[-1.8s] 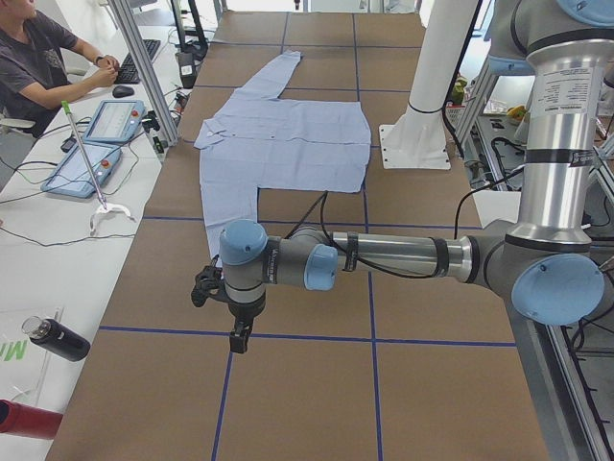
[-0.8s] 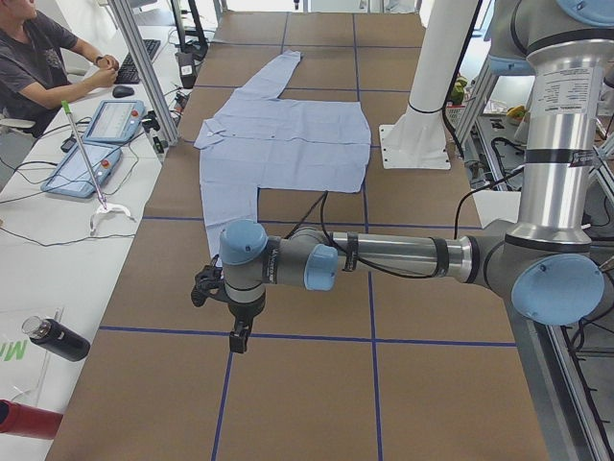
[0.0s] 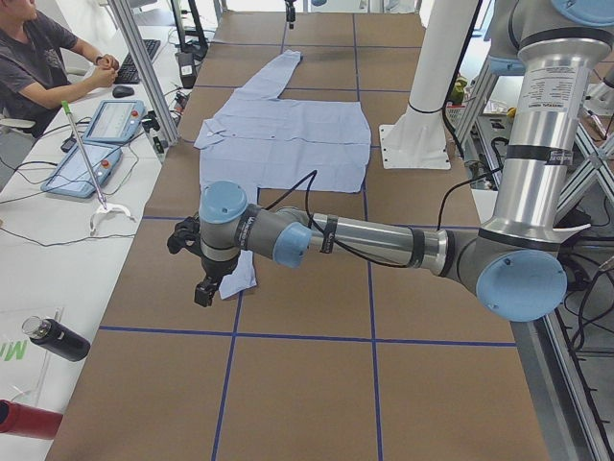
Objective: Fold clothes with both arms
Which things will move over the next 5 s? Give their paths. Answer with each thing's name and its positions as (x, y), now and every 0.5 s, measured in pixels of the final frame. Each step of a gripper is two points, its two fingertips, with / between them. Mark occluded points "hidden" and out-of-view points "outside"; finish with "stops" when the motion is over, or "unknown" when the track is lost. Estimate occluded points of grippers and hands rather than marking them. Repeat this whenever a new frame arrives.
robot's right gripper: (291, 31)/(288, 24) (291, 44)/(288, 37) (291, 54)/(288, 46) (294, 55)/(292, 47) (297, 58)/(294, 50) (298, 59)/(296, 53) (296, 59)/(295, 56) (294, 58)/(294, 57) (287, 51)/(286, 50) (273, 38)/(273, 37) (260, 48)/(259, 48)

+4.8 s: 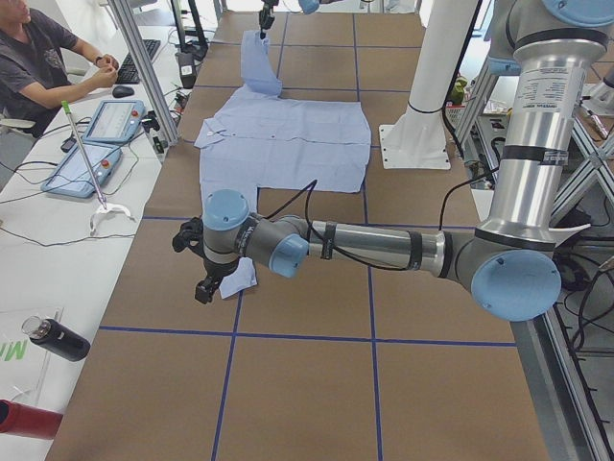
robot's left gripper: (209, 298)/(230, 272) (210, 301)/(231, 274) (211, 302)/(232, 276) (211, 300)/(231, 273) (210, 299)/(230, 272) (210, 298)/(229, 271) (211, 297)/(230, 270) (225, 278)/(238, 252) (232, 287)/(238, 261) (231, 297)/(233, 272) (237, 293)/(239, 273)
robot's right gripper: (263, 39)/(263, 38) (250, 68)/(249, 68) (241, 94)/(241, 93) (245, 111)/(245, 111) (244, 132)/(244, 131) (244, 145)/(239, 136) (241, 142)/(235, 129) (240, 119)/(238, 107) (252, 86)/(252, 75) (261, 76)/(261, 66) (261, 76)/(261, 66)

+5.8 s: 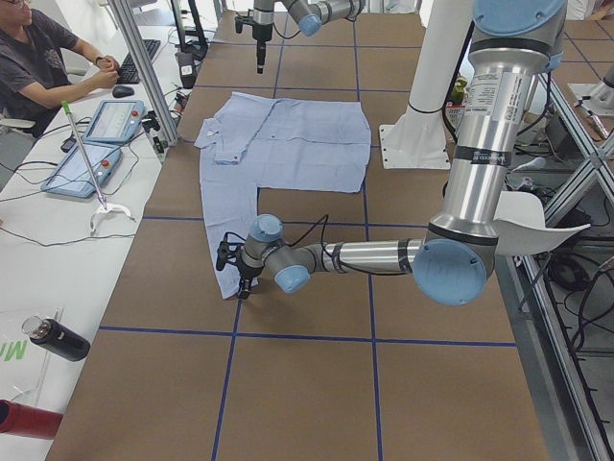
light blue long-sleeved shirt: (274, 160) (274, 160) (274, 160) (274, 161) (275, 159) (276, 156) (277, 153) (279, 149) (281, 146) stops
robot's left gripper: (240, 296)/(243, 277) (241, 297)/(243, 278) (240, 295)/(242, 280) (239, 287)/(240, 284) (230, 269)/(230, 268) (216, 211)/(216, 211) (210, 153)/(210, 153) (230, 114)/(229, 113) (243, 96)/(243, 96) (246, 97)/(246, 96) (255, 95)/(255, 95)
robot's right gripper: (261, 75)/(261, 66) (261, 76)/(261, 66) (261, 76)/(260, 66) (261, 75)/(260, 65) (261, 75)/(260, 65) (266, 72)/(265, 62) (271, 66)/(270, 55) (275, 57)/(274, 48) stops

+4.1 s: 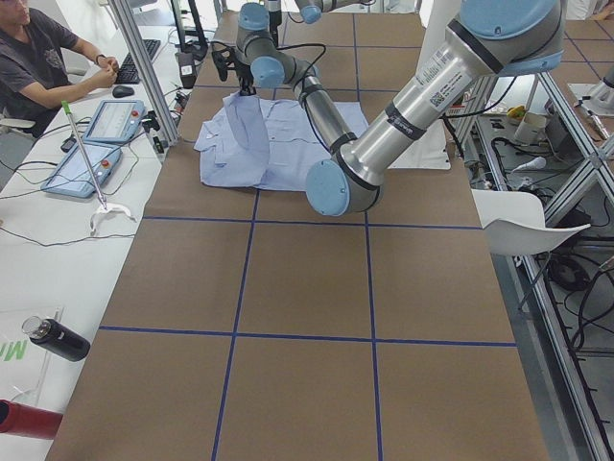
robot's left gripper: (243, 96)/(243, 95) (248, 96)/(248, 96) (256, 98)/(256, 98) (250, 105)/(250, 104) (249, 93)/(248, 92) (245, 92)/(245, 92) (246, 98)/(246, 97) (268, 104)/(268, 104) stops

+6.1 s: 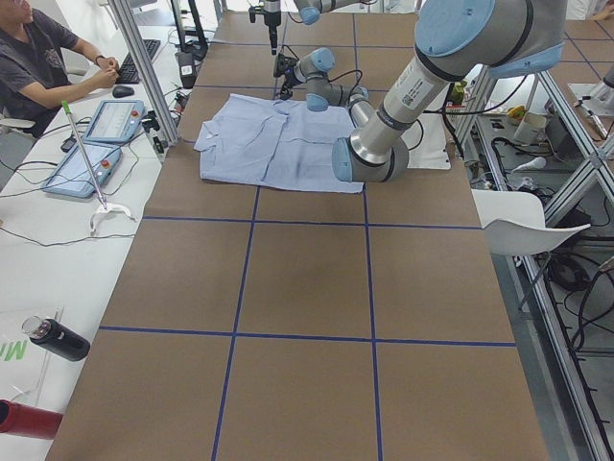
robot's left gripper: (276, 97)/(279, 77) (263, 113)/(266, 92) (253, 130)/(256, 110) (222, 144)/(227, 125) (192, 157)/(196, 140) (184, 166)/(187, 152) (201, 172)/(204, 161) (196, 171)/(198, 166) (190, 173)/(192, 166) (198, 175)/(202, 163) (202, 176)/(205, 166)
robot's right gripper: (275, 56)/(274, 46) (286, 56)/(286, 48) (299, 64)/(299, 58) (305, 68)/(305, 62) (313, 76)/(313, 70) (320, 84)/(320, 77) stops

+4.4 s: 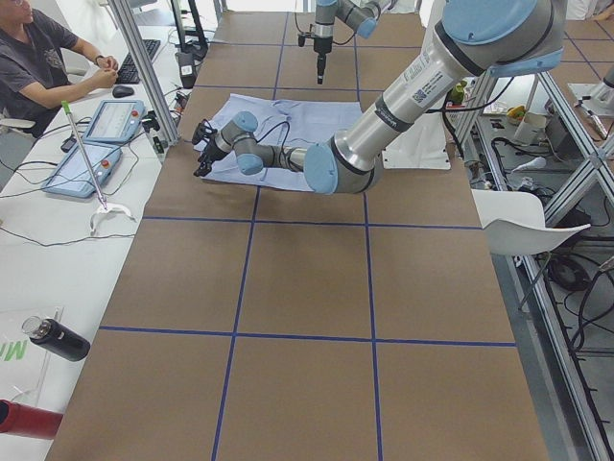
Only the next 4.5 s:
robot's left gripper: (196, 175)/(200, 163) (202, 176)/(205, 166) (200, 172)/(200, 172) (195, 178)/(195, 178) (195, 184)/(195, 184) (191, 181)/(194, 170) (216, 172)/(220, 152) (238, 166)/(240, 144) (249, 164)/(250, 141) (250, 164)/(251, 142)
robot's right gripper: (320, 85)/(321, 78) (320, 86)/(321, 78) (321, 86)/(321, 78) (320, 86)/(321, 78) (320, 86)/(321, 78) (320, 85)/(321, 78) (323, 88)/(323, 81) (338, 101)/(337, 92) (347, 104)/(346, 94) (349, 108)/(348, 97)

